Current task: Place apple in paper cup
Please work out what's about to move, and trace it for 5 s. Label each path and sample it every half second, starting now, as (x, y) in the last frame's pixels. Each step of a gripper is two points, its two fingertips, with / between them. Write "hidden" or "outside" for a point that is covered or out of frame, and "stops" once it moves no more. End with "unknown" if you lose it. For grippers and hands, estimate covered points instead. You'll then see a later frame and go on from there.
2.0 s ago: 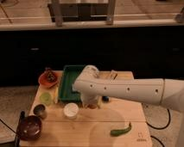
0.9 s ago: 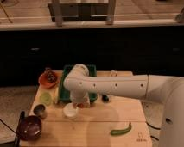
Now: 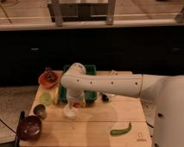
robot's right gripper: (75, 108)/(74, 109) (74, 108)/(73, 108) (73, 108)/(72, 108) (73, 107)/(71, 108) (73, 107)/(71, 108) (72, 108)/(71, 108) (72, 108)/(70, 109) (71, 109)/(70, 109) (72, 109)/(69, 110) (74, 108)/(68, 110) (75, 108)/(67, 110)

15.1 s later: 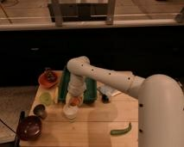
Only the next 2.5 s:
red apple: (75, 101) (75, 101) (75, 102) (76, 103) (83, 105) (94, 112)
white paper cup: (71, 112) (71, 112) (72, 112) (74, 110) (78, 110) (81, 114)
robot's right gripper: (78, 107)/(68, 110) (79, 106)/(67, 110) (80, 106)/(66, 110) (80, 106)/(66, 110) (83, 104)/(64, 110) (84, 103)/(66, 108)

